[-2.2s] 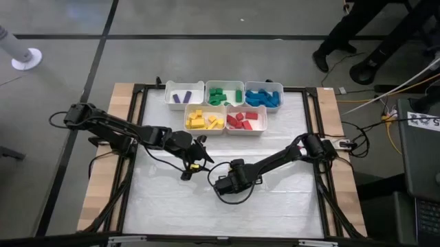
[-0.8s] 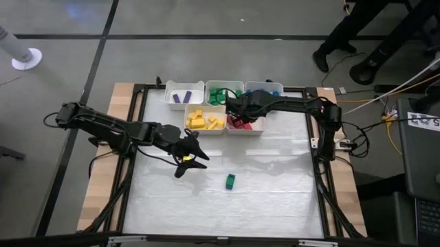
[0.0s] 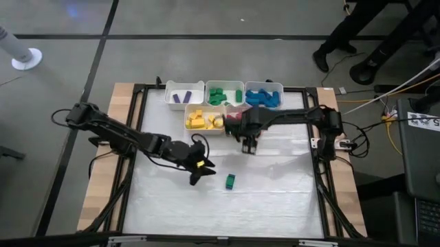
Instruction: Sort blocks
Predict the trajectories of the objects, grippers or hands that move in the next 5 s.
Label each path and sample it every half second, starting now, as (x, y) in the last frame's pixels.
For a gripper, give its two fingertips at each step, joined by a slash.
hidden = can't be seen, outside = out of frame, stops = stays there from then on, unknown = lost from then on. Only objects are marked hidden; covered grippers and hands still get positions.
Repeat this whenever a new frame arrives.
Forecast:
robot's left gripper: (215, 167)/(215, 173) (219, 177)/(222, 181) (218, 178)/(222, 180) (219, 176)/(222, 179) (218, 179)/(221, 182) (215, 187)/(218, 190) (213, 188)/(215, 190) (213, 188)/(215, 190) (214, 188)/(215, 190) (215, 188)/(216, 190) (214, 179)/(215, 181)
robot's right gripper: (249, 140)/(251, 130) (245, 159)/(243, 149) (241, 177)/(239, 167) (233, 180)/(231, 170) (235, 185)/(229, 177) (233, 187)/(225, 181) (231, 186)/(224, 180) (232, 182)/(224, 176) (231, 182)/(225, 177) (231, 181)/(227, 177) (225, 169)/(220, 165)

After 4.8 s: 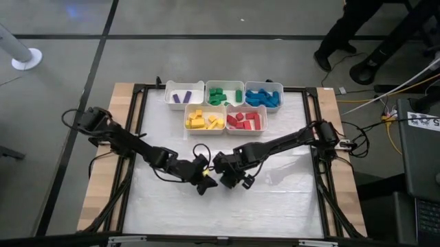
robot's left gripper: (216, 183)/(217, 186) (203, 171)/(203, 174) (180, 146)/(179, 150) (176, 141)/(177, 145) (177, 138)/(177, 142) stops
robot's right gripper: (229, 178)/(224, 174) (218, 140)/(215, 135) (217, 91)/(217, 85) (220, 90)/(222, 81) (221, 101)/(227, 93) (214, 137)/(221, 131) (222, 152)/(233, 150) (222, 169)/(233, 170) (224, 175)/(234, 178) (229, 173)/(238, 177) (229, 174)/(238, 178)

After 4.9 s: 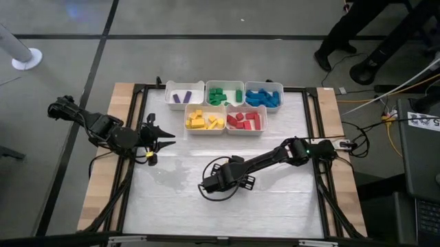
robot's left gripper: (175, 137)/(176, 141) (175, 137)/(176, 141) (175, 137)/(176, 141) (175, 136)/(175, 140) (169, 131)/(169, 136) (168, 131)/(169, 135) (168, 129)/(169, 133) (168, 129)/(169, 133) (168, 129)/(169, 133) (168, 127)/(169, 131) (182, 126)/(183, 130)
robot's right gripper: (229, 175)/(238, 178) (229, 175)/(238, 178) (228, 177)/(232, 178) (224, 158)/(230, 158) (231, 113)/(236, 112) (248, 87)/(253, 84) (264, 93)/(268, 89) (269, 92)/(272, 88) (269, 92)/(273, 86) (267, 92)/(273, 85) (258, 75)/(265, 67)

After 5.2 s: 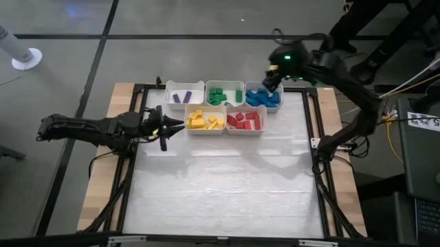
robot's left gripper: (184, 123)/(185, 127) (173, 116)/(174, 119) (165, 118)/(166, 121) (174, 124)/(174, 127) stops
robot's right gripper: (266, 71)/(273, 63) (283, 78)/(291, 69) (279, 100)/(286, 93) (275, 118)/(279, 112) (294, 115)/(297, 109) (302, 114)/(304, 109) (287, 122)/(289, 117) (279, 132)/(279, 126) (278, 138)/(277, 131) (277, 151)/(275, 142) (277, 152)/(275, 142)

